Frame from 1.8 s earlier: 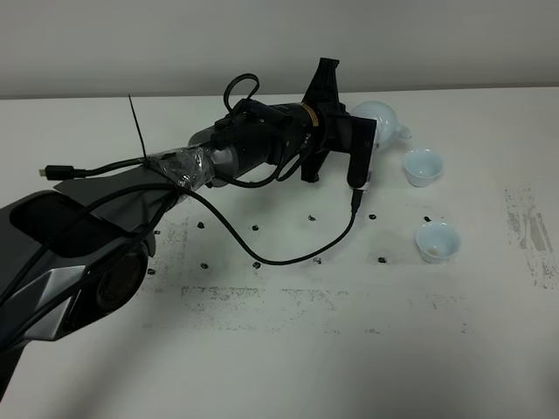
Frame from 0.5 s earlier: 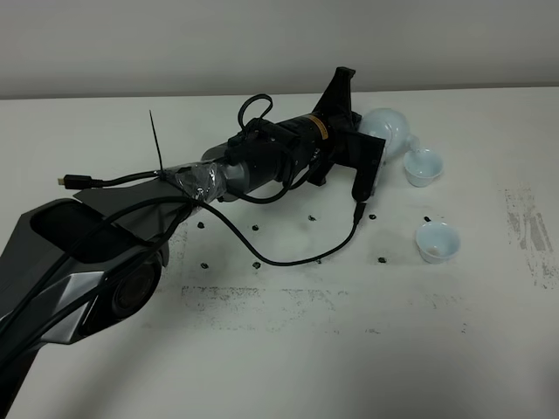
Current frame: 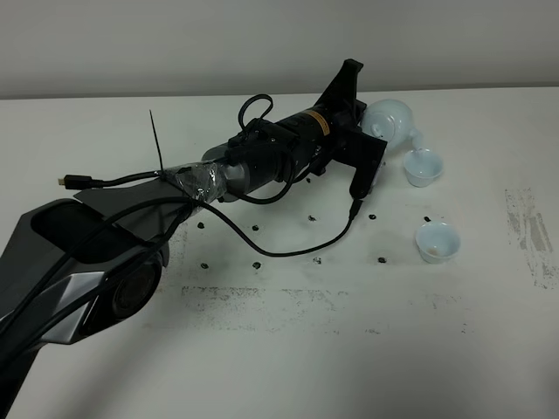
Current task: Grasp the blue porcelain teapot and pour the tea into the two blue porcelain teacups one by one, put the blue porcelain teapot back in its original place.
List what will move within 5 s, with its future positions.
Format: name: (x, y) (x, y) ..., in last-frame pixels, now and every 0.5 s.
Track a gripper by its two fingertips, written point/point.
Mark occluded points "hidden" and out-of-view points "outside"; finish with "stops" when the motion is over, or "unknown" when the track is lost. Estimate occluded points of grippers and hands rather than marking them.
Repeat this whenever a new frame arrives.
pale blue porcelain teapot: (389, 124) (389, 121) (390, 119) (391, 115) (393, 112) (394, 109) (394, 107) stops
black robot gripper: (366, 113)/(363, 121) (367, 109)/(364, 116) (369, 105)/(365, 112) (371, 101)/(366, 108) (373, 98)/(368, 104) (374, 95)/(369, 102) stops

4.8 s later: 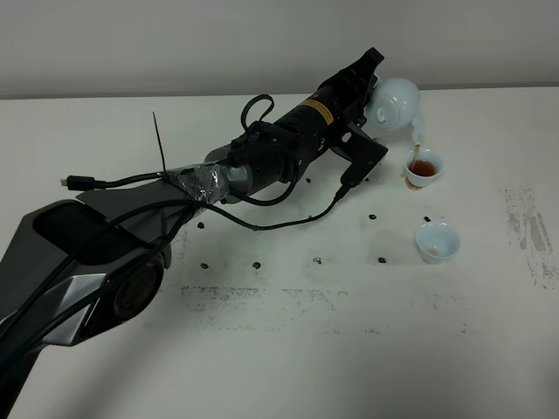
pale blue porcelain teapot: (395, 105) (395, 105) (395, 105) (394, 105) (395, 105) hidden hidden hidden hidden hidden (417, 27)
black robot gripper: (375, 92)/(369, 98) (375, 92)/(369, 98) (375, 92)/(369, 98) (374, 92)/(369, 98) (374, 92)/(369, 99) (360, 68)/(359, 74) (340, 33)/(344, 38) (333, 11)/(341, 16) (352, 13)/(358, 18) (371, 15)/(376, 21) (387, 39)/(392, 46)

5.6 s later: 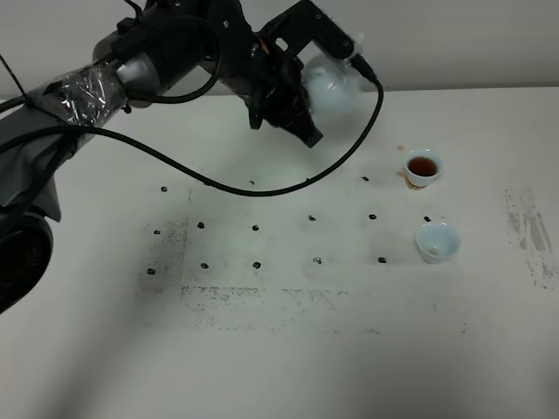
pale blue porcelain teapot: (331, 85) (304, 123) (318, 135) (332, 147) (368, 167) (382, 173) (384, 177) (382, 173) (391, 175) (397, 177) (403, 177)
black robot gripper: (304, 91)/(309, 97) (279, 125)/(284, 131) (293, 137)/(298, 143) (306, 148)/(311, 155) (340, 161)/(343, 169) (355, 161)/(355, 170) (360, 159)/(357, 167) (362, 153)/(356, 160) (373, 153)/(367, 159) (382, 153)/(375, 158) (389, 153)/(382, 158)

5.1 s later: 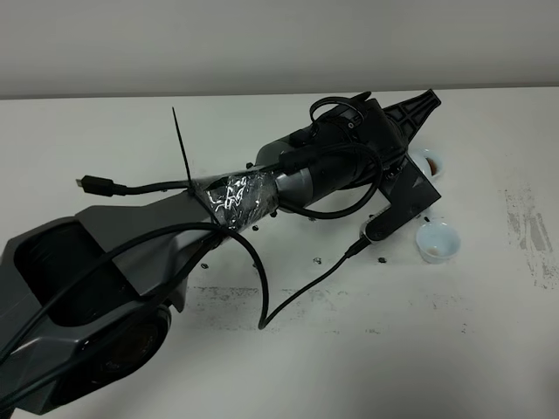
pale blue porcelain teapot: (404, 177) (413, 180) (414, 183) (413, 184) (416, 181) stops
black robot gripper: (390, 153)/(383, 158) (401, 154)/(394, 159) (403, 157)/(396, 161) (403, 159)/(396, 162) (405, 156)/(397, 160) (407, 154)/(399, 158) stops

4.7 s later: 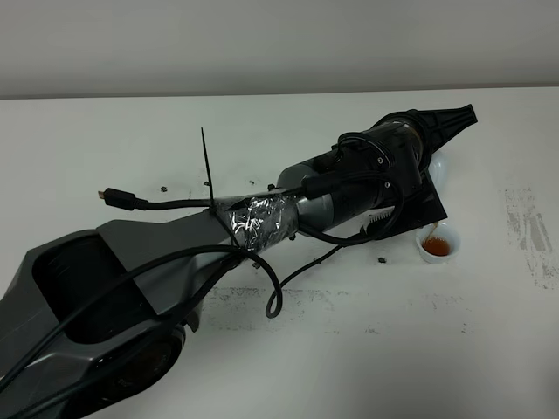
pale blue porcelain teapot: (418, 177) (418, 178) (418, 178) (418, 178) (418, 178) (421, 177) (432, 175) (428, 159) (396, 137) (388, 202) (376, 225)
black robot gripper: (409, 153)/(401, 155) (410, 154)/(402, 156) (410, 154)/(402, 156) (410, 154)/(402, 156) (410, 154)/(402, 156) (411, 154)/(403, 157) (414, 154)/(408, 159) (403, 146)/(401, 153) (366, 140)/(372, 147) (360, 206)/(366, 212) (350, 229)/(356, 235)

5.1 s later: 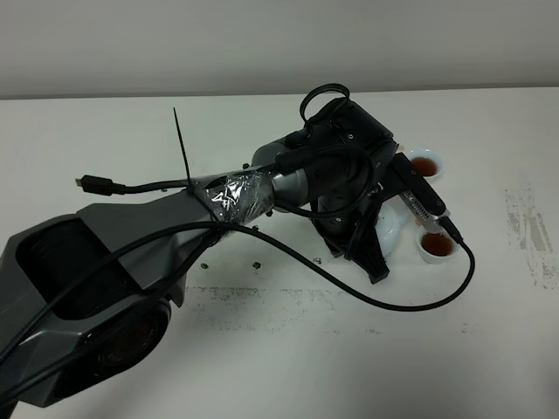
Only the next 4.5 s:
pale blue porcelain teapot: (373, 228) (358, 208) (347, 171) (332, 159) (260, 185) (155, 232) (142, 264) (137, 259) (132, 256) (137, 262)
black robot gripper: (347, 232)/(353, 238) (331, 213)/(338, 219) (320, 177)/(326, 183) (305, 166)/(311, 172) (232, 192)/(237, 199) (127, 240)/(131, 248) (113, 273)/(116, 281) (107, 268)/(111, 276) (103, 265)/(106, 272) (110, 271)/(114, 279)

